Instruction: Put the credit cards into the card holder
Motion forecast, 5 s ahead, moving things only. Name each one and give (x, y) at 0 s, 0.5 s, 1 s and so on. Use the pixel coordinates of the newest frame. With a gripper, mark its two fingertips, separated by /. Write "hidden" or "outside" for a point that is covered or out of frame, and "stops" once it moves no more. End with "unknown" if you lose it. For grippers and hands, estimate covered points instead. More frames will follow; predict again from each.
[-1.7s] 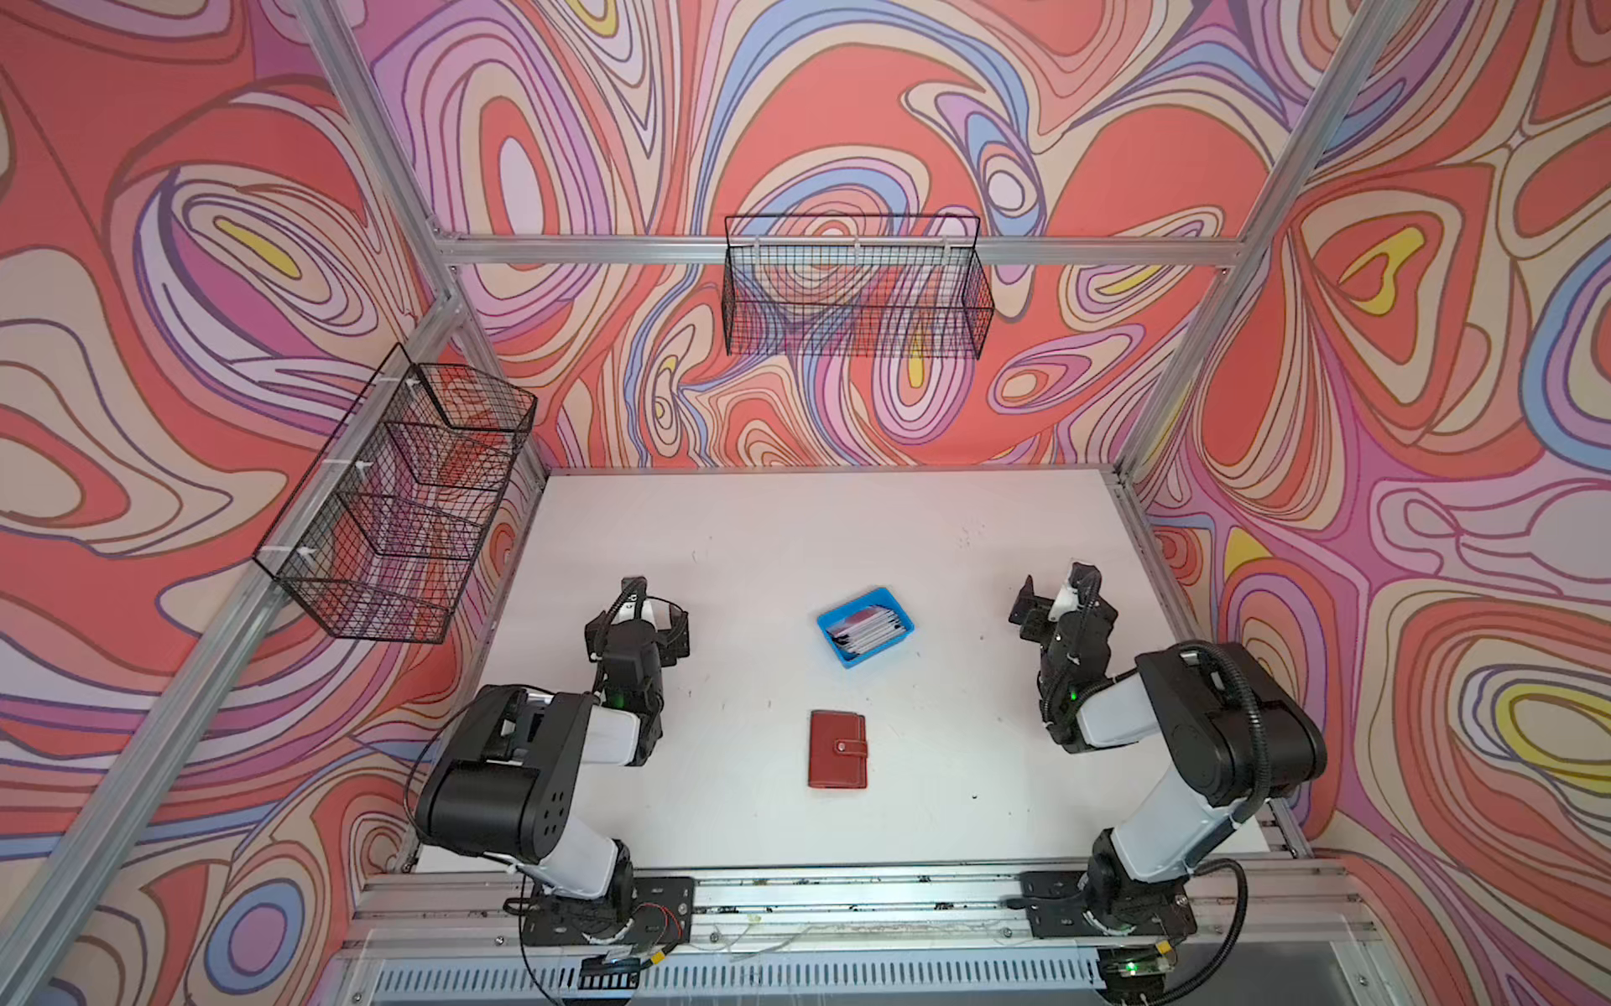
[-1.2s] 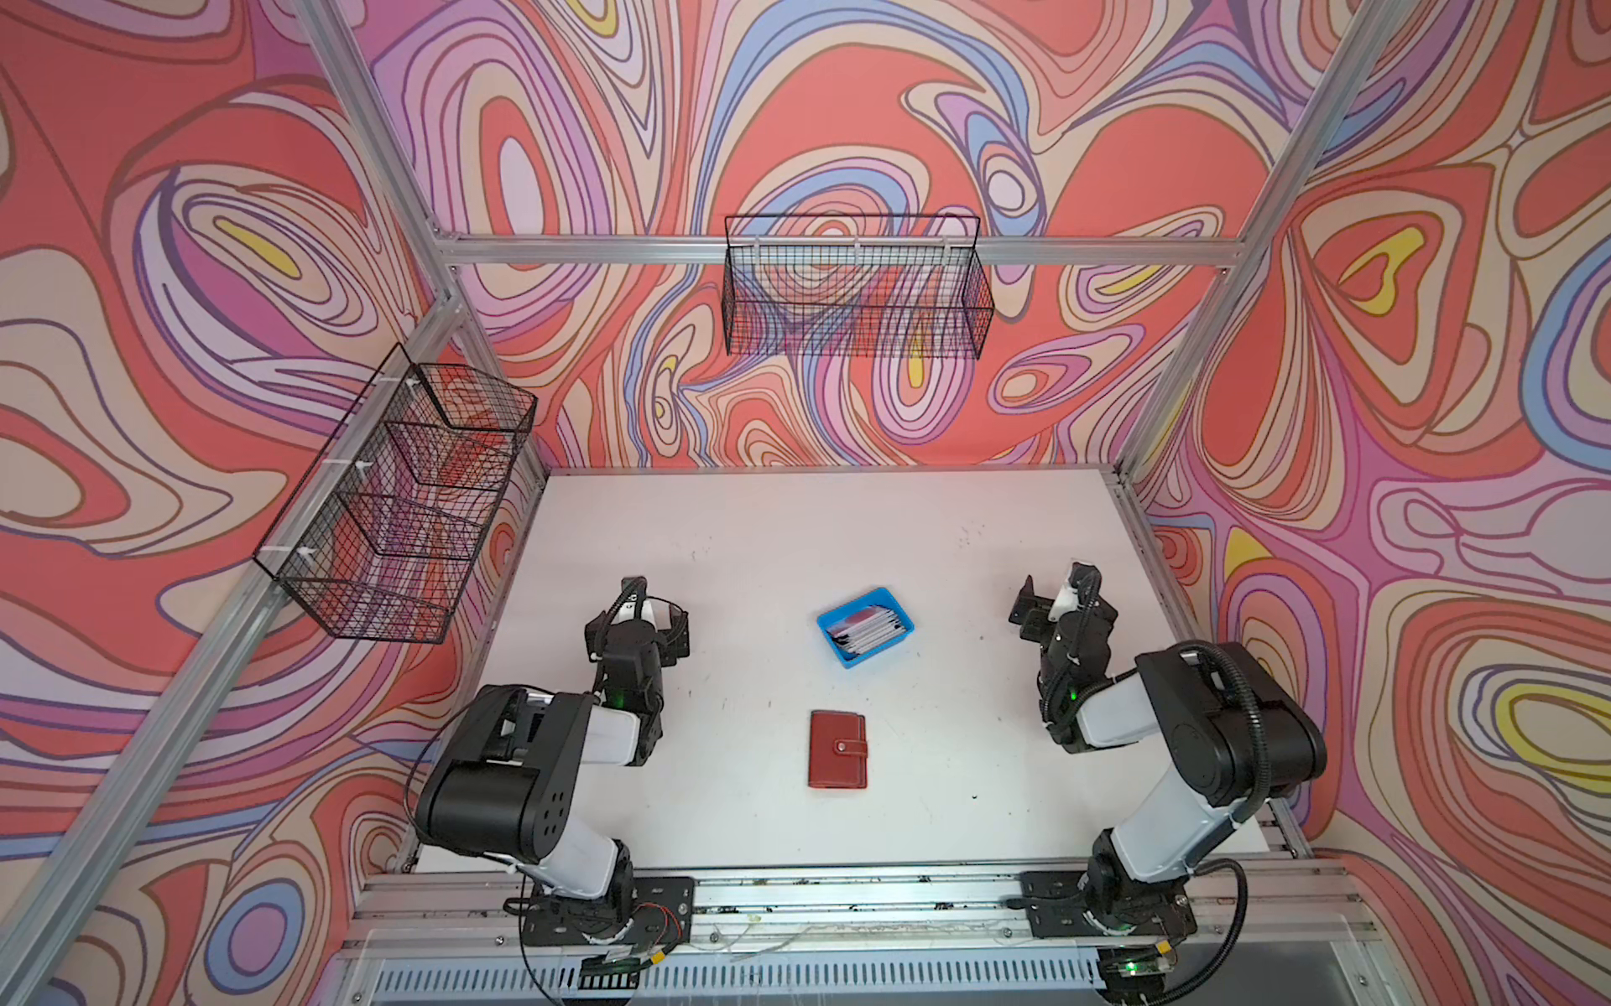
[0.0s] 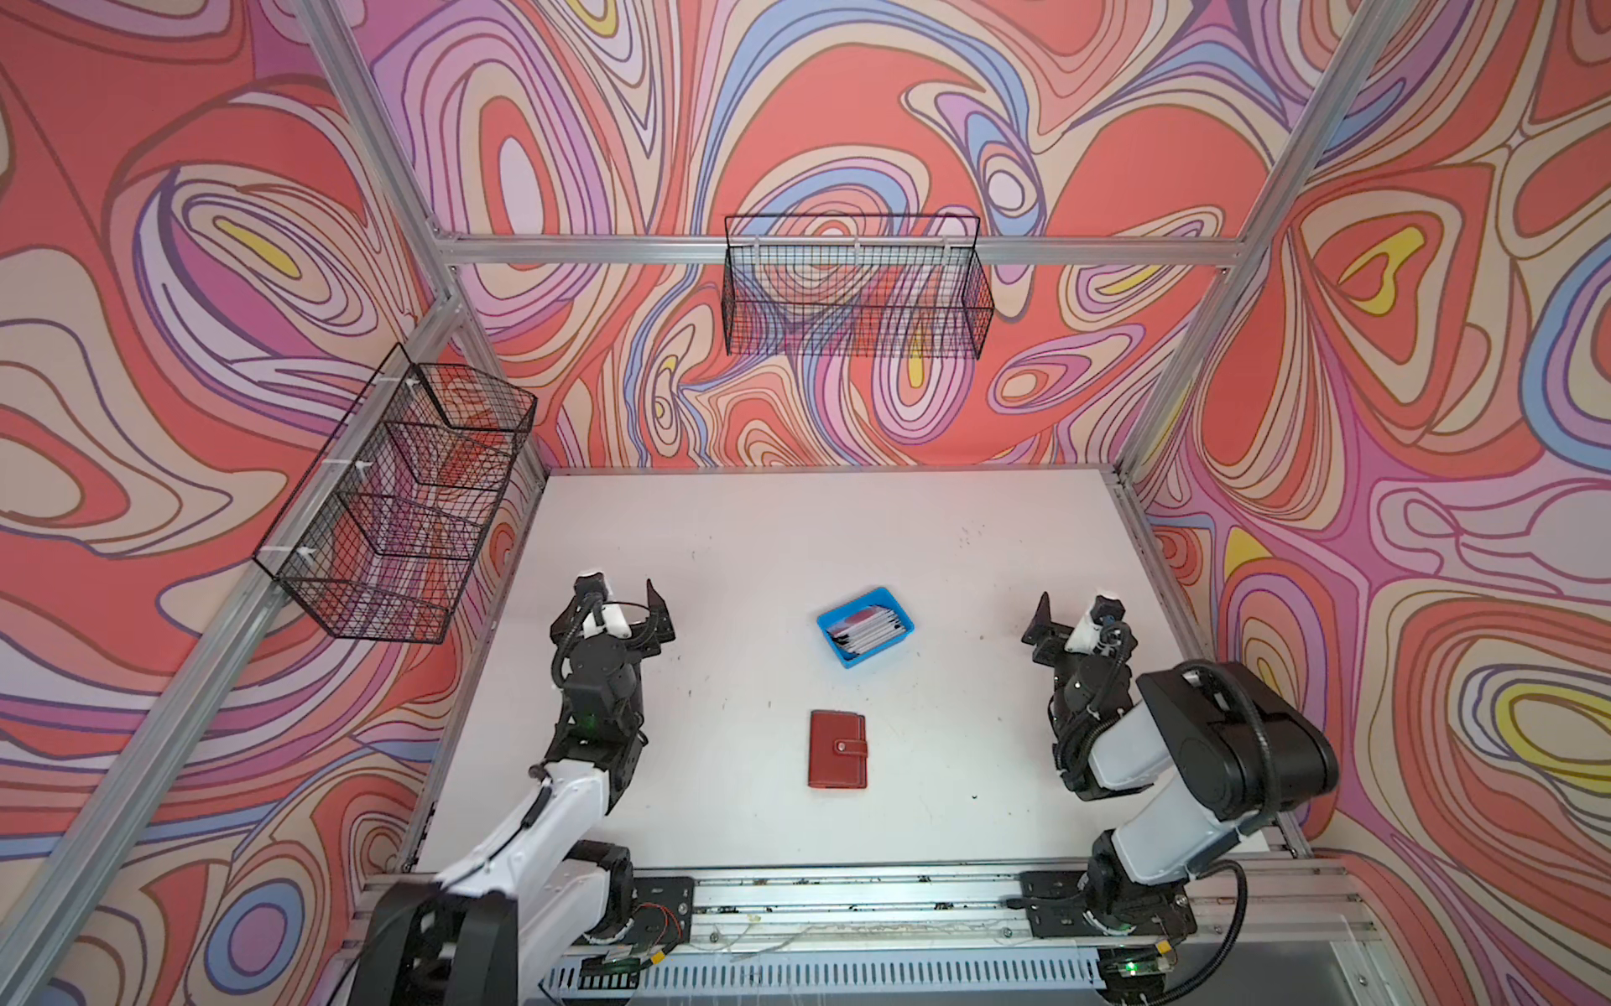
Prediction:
red card holder: (838, 749) (838, 749) (838, 749) (838, 749) (838, 749) (838, 749) (833, 749) (831, 749) (828, 748) (826, 747) (852, 628)
robot's left gripper: (582, 597)/(650, 583) (591, 636)/(651, 607) (684, 670)/(722, 656) (763, 719)/(792, 721) (783, 740)/(806, 740) (797, 750)/(820, 750) (794, 747)/(812, 746) (795, 755)/(807, 754) (803, 753)/(813, 752) (795, 751)/(808, 750) (751, 598)/(781, 599)
robot's right gripper: (1044, 596)/(1106, 611) (1098, 549)/(1149, 585) (1012, 625)/(1051, 645) (867, 743)/(893, 740) (855, 751)/(882, 753) (868, 745)/(895, 752) (843, 747)/(863, 754) (832, 748)/(848, 754) (827, 747)/(841, 753) (827, 756)/(830, 757) (852, 620)/(854, 621)

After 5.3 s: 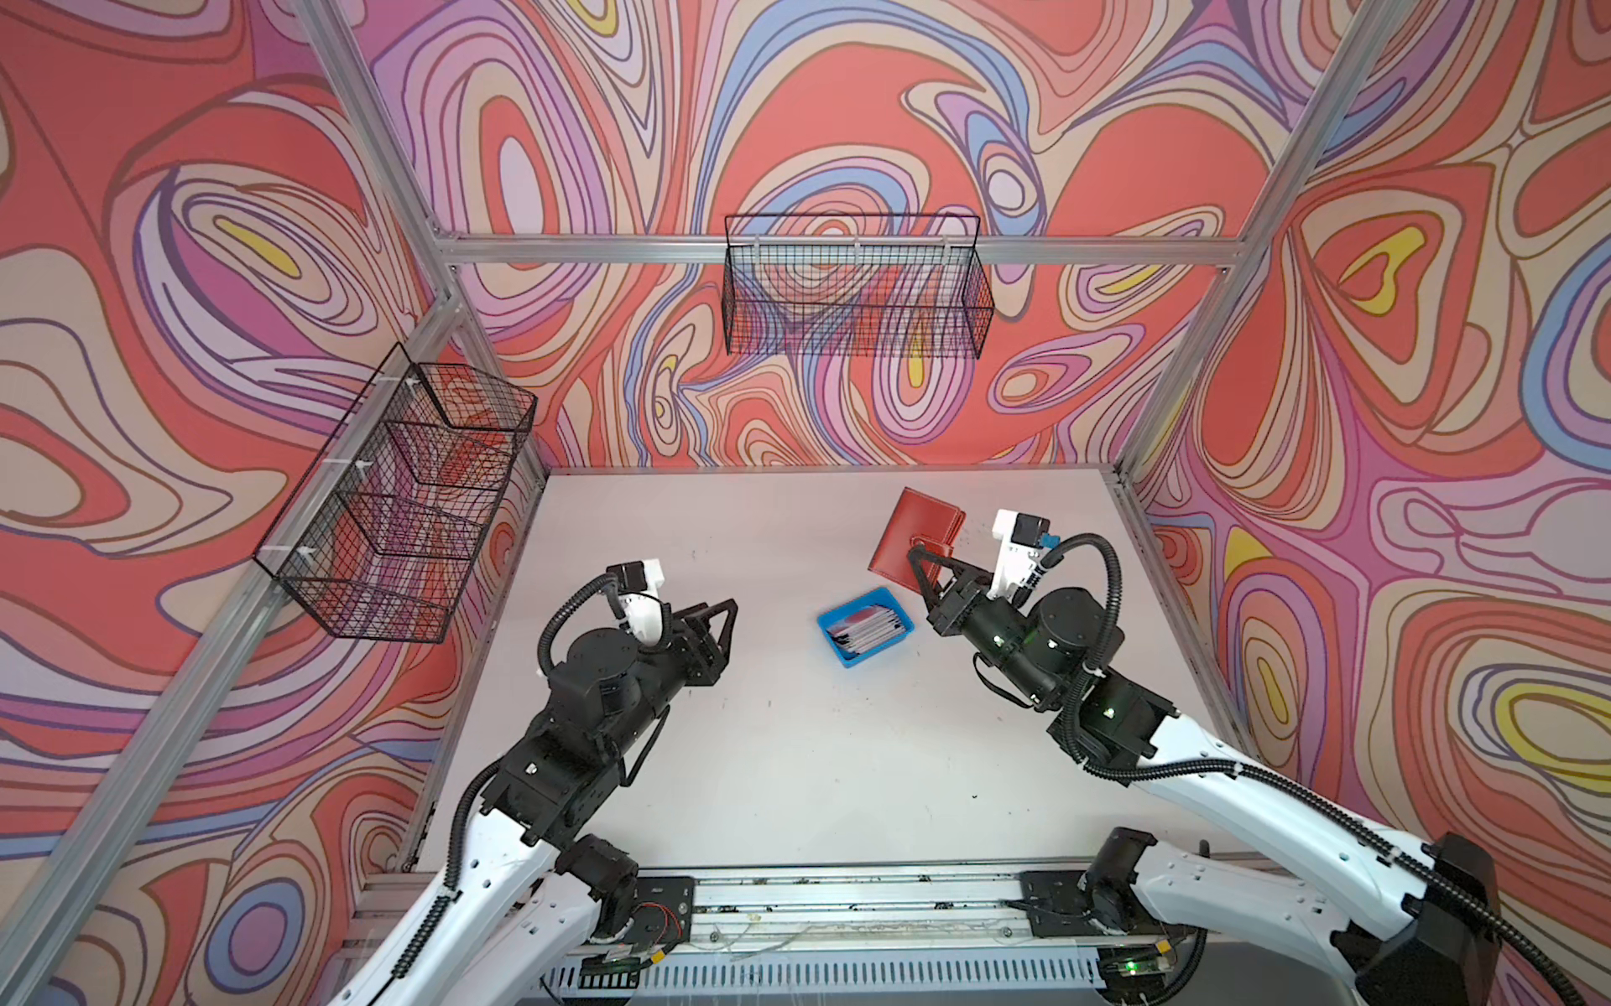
red card holder: (916, 538) (868, 591) (858, 594) (841, 609) (826, 624) (814, 636) (798, 634) (798, 636) (789, 636) stops
robot's left gripper: (712, 606)/(737, 604) (766, 625)/(779, 632) (787, 630)/(796, 636) (790, 624)/(798, 634) (794, 625)/(801, 634) (805, 630)/(808, 634) (793, 624)/(794, 625) (795, 625)/(798, 625) (783, 626)/(786, 627) stops
robot's right gripper: (910, 553)/(912, 553) (868, 603)/(870, 602) (859, 606)/(860, 604) (841, 620)/(842, 619) (831, 632)/(831, 631) (814, 652)/(814, 651) (820, 631)/(829, 622) (836, 603)/(854, 600) (803, 636)/(819, 629) (785, 633)/(792, 630) (785, 632)/(792, 629)

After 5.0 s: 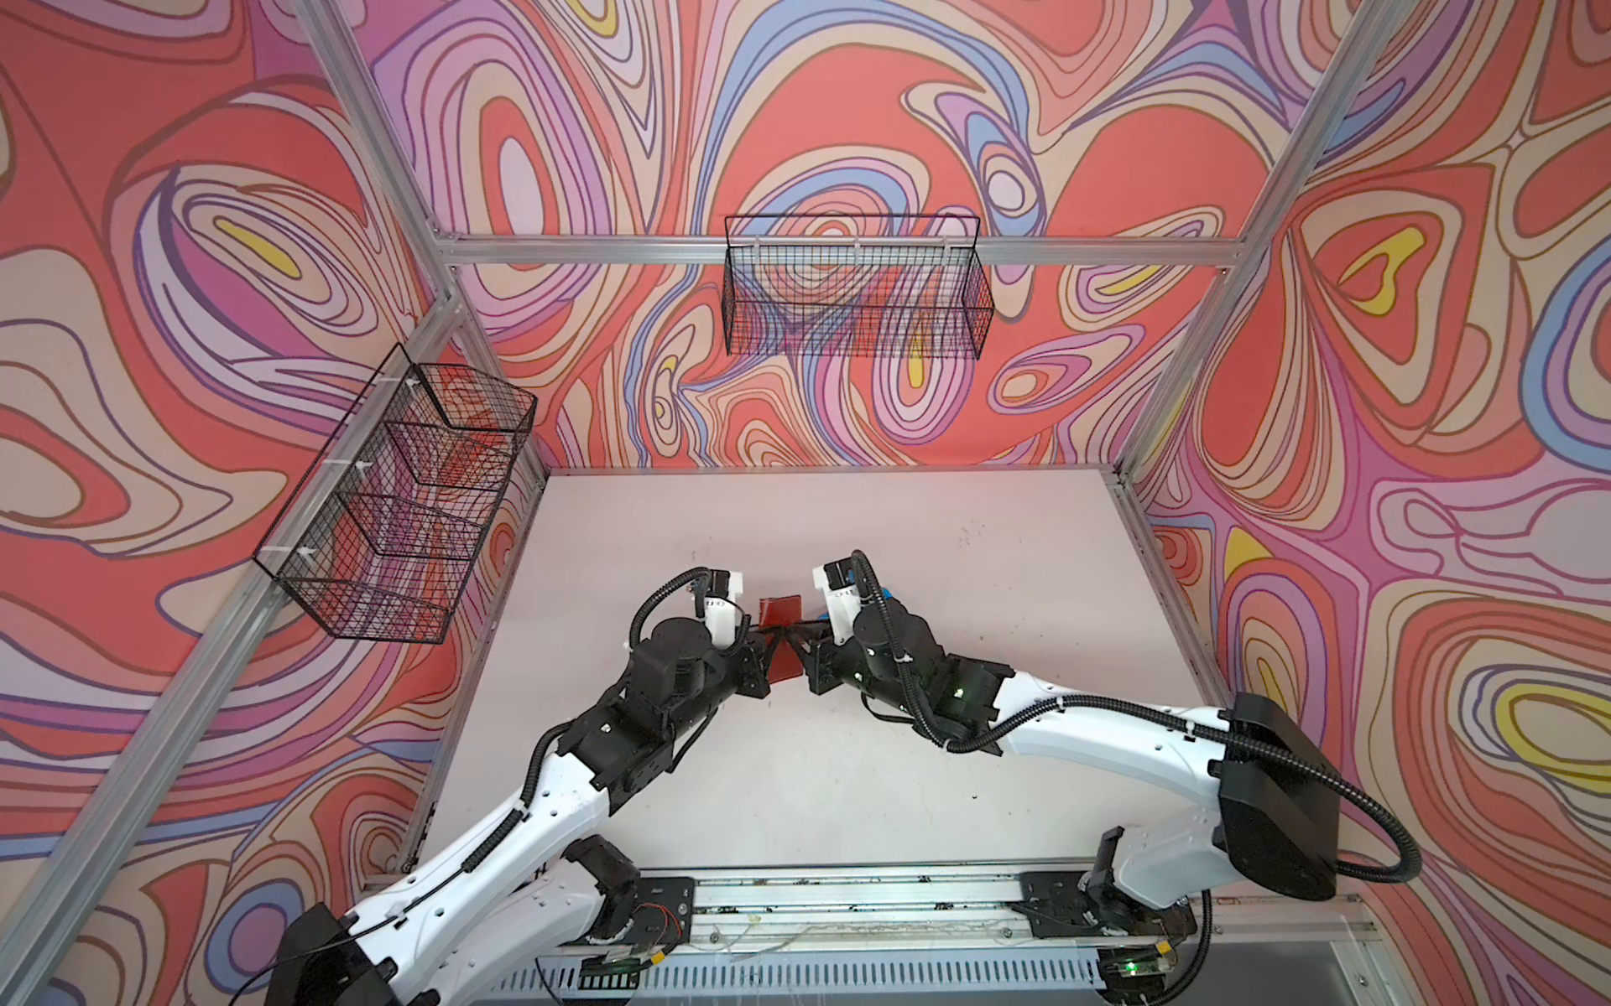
robot's right gripper: (785, 632)/(792, 629) (788, 631)/(788, 631) (789, 630)/(789, 630) (792, 629)/(792, 629) (816, 630)/(816, 630) (857, 617)/(857, 617) (874, 614)/(883, 615) (891, 611)/(900, 612) (851, 636)/(863, 636) (821, 659)/(831, 657) (809, 661)/(819, 656)

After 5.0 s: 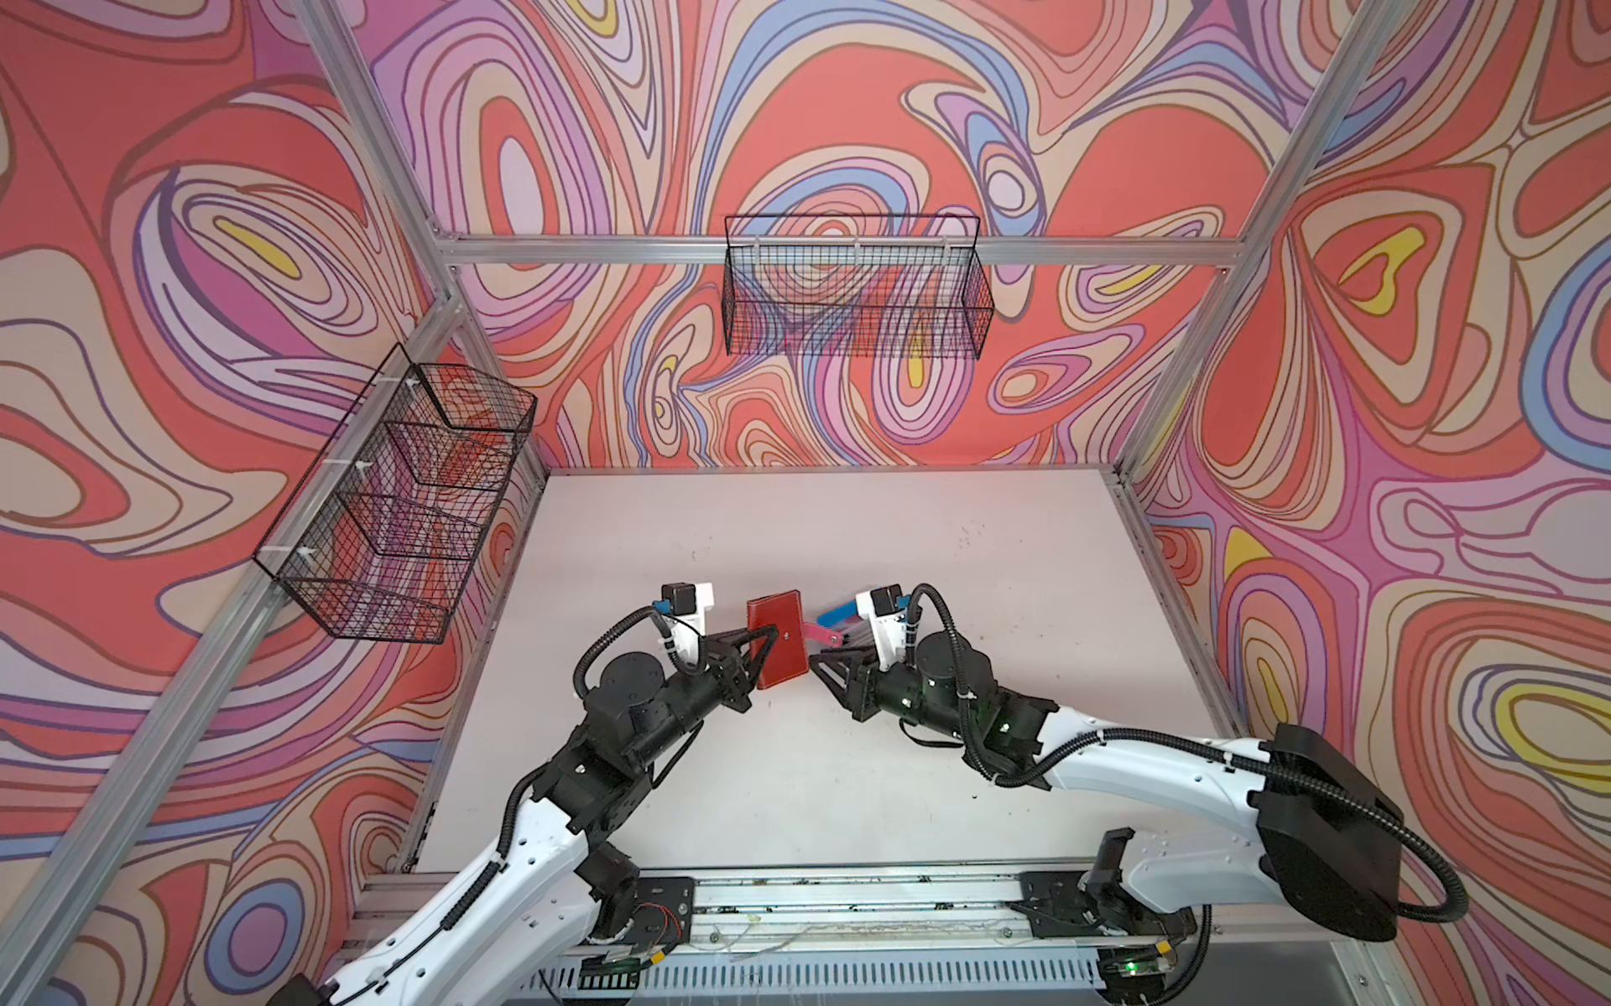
red card holder: (778, 639) (778, 639) (780, 636) (801, 639) (817, 647) (819, 645) stops
robot's left gripper: (772, 628)/(775, 629) (773, 628)/(776, 629) (776, 627)/(778, 628) (796, 629)/(798, 630) (814, 639)/(816, 640) (808, 633)/(818, 640) (782, 614)/(810, 622) (793, 621)/(833, 635) (791, 619)/(831, 632) (786, 619)/(821, 629) (784, 617)/(810, 623)

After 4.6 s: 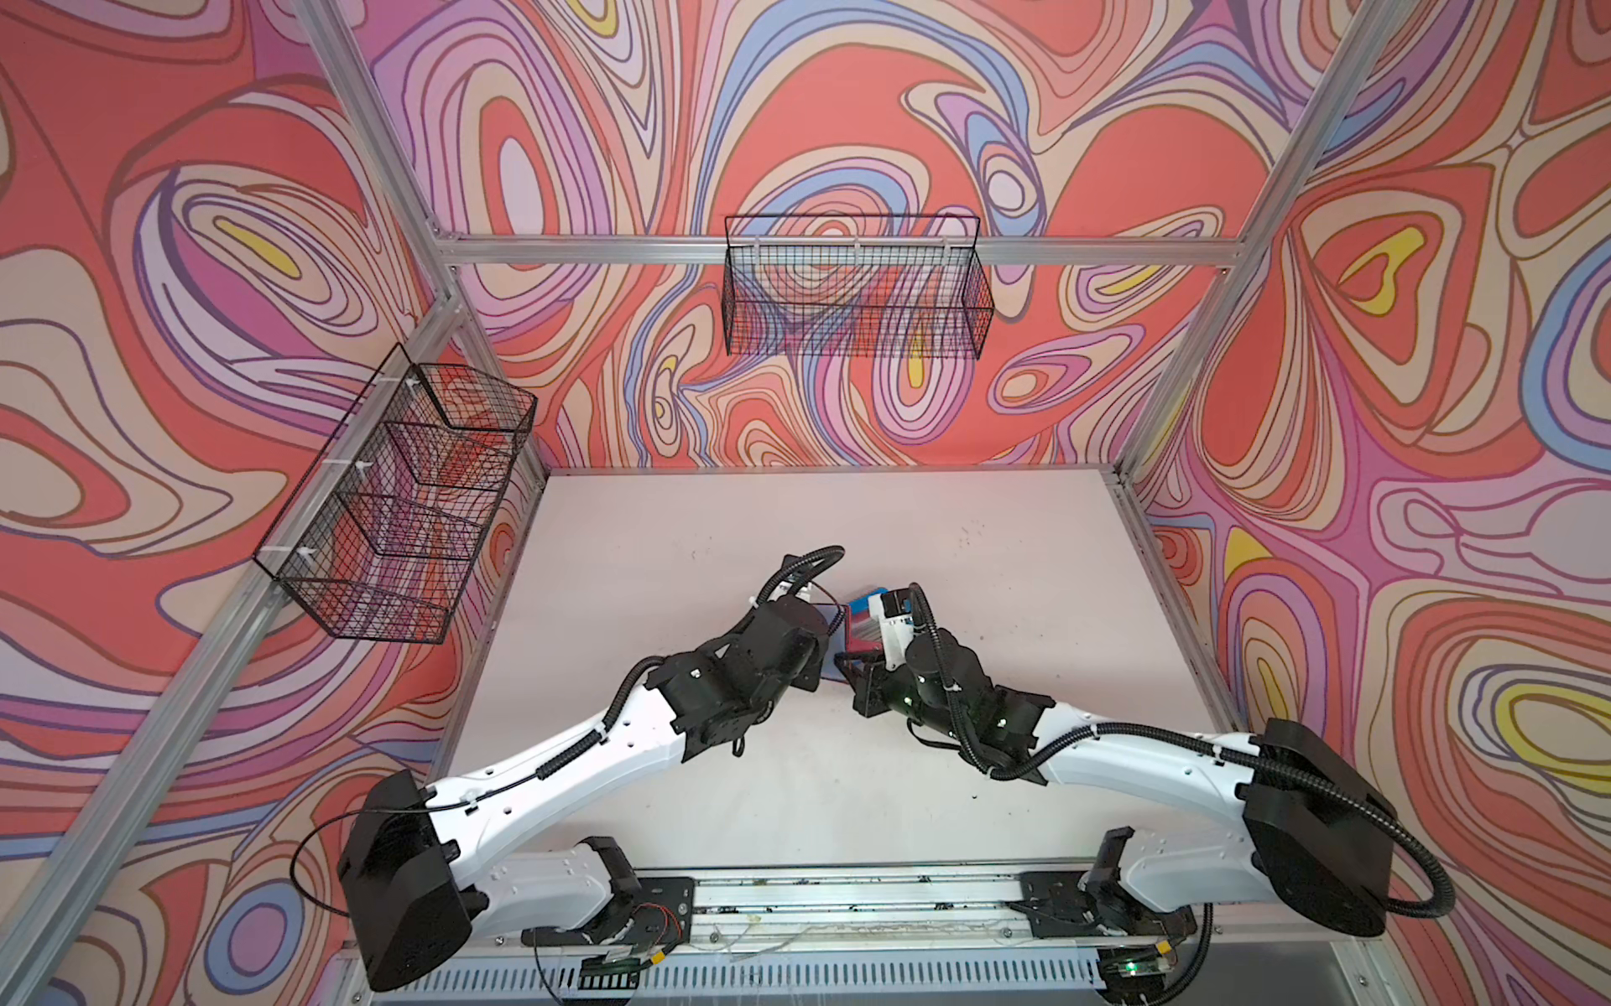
red card holder: (828, 636) (824, 635) (820, 634) (814, 656) (802, 712) (803, 737) stops
robot's left gripper: (786, 619)/(820, 629) (781, 616)/(806, 621) (780, 625)/(807, 629) (784, 632)/(793, 632) (773, 703)/(774, 704) (754, 741)/(766, 741) (744, 730)/(764, 730) (755, 737)/(772, 736) (746, 746)/(762, 746) (743, 712)/(760, 711) (775, 714)/(787, 714)
robot's right gripper: (836, 659)/(836, 659) (839, 657)/(839, 657) (841, 656)/(841, 656) (843, 655)/(843, 655) (831, 731)/(831, 731) (834, 764)/(834, 764) (842, 764)/(842, 764) (837, 761)/(837, 761) (845, 750)/(849, 749) stops

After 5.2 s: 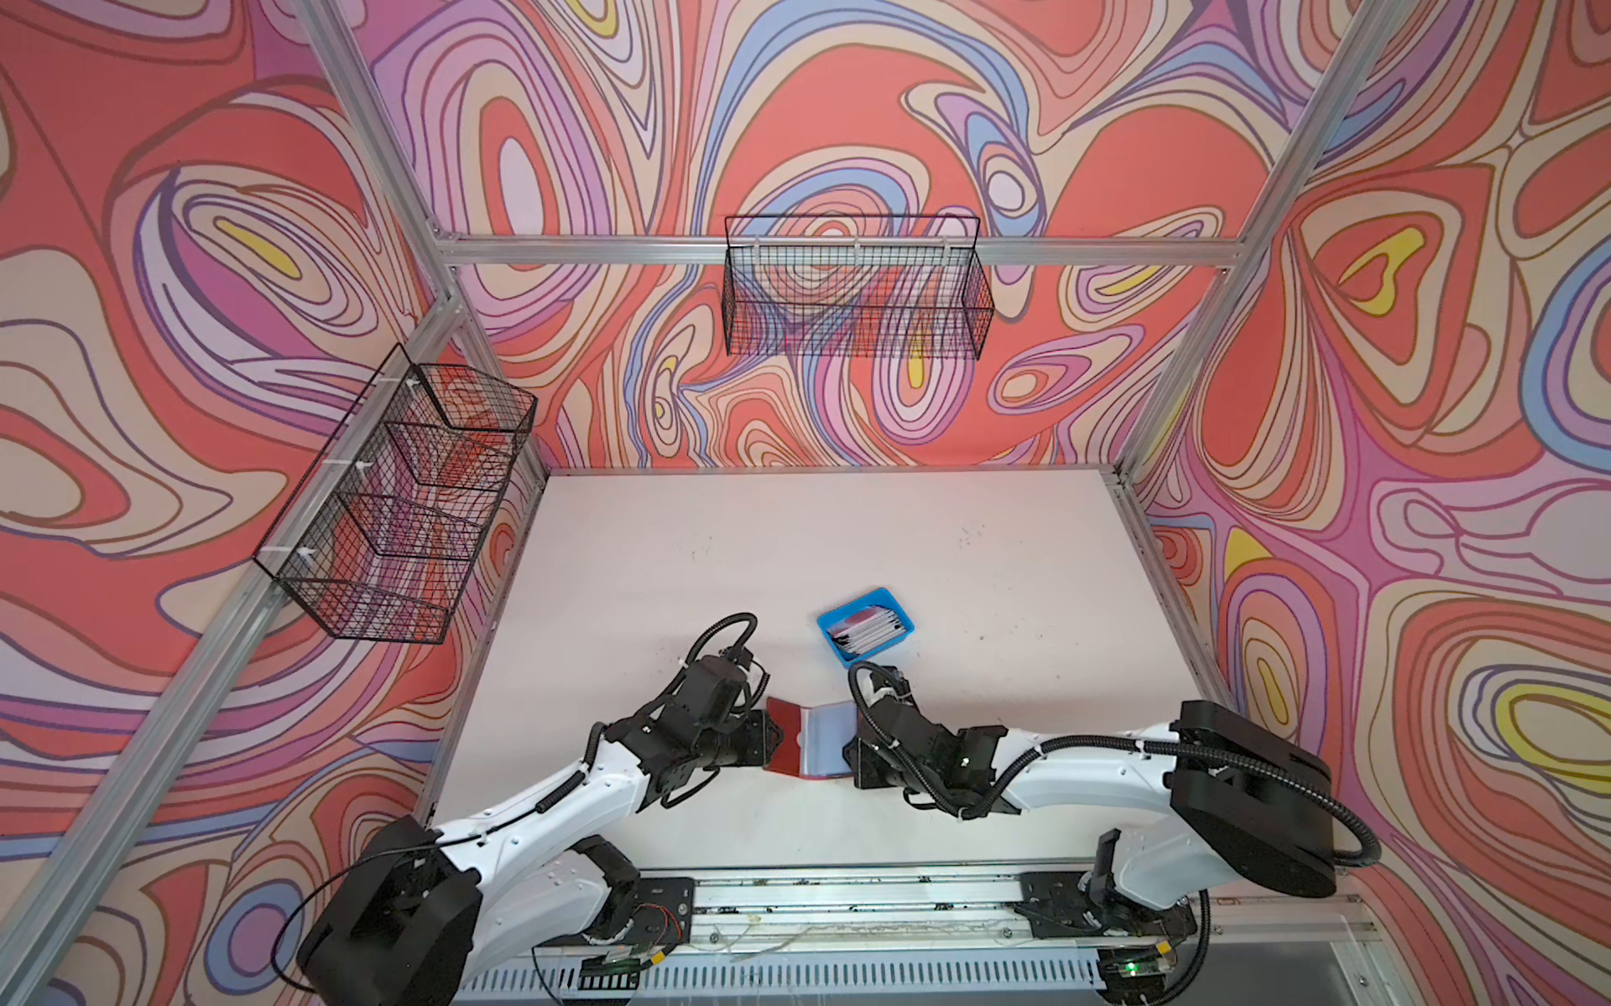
robot's right gripper: (845, 752)/(857, 751) (849, 743)/(864, 743) (846, 710)/(865, 710) (828, 735)/(847, 734) (832, 741)/(851, 740) (837, 745)/(854, 744) (831, 747)/(849, 746) (805, 740)/(826, 741) (808, 713)/(827, 718) (786, 726)/(808, 730) (783, 730)/(800, 733)

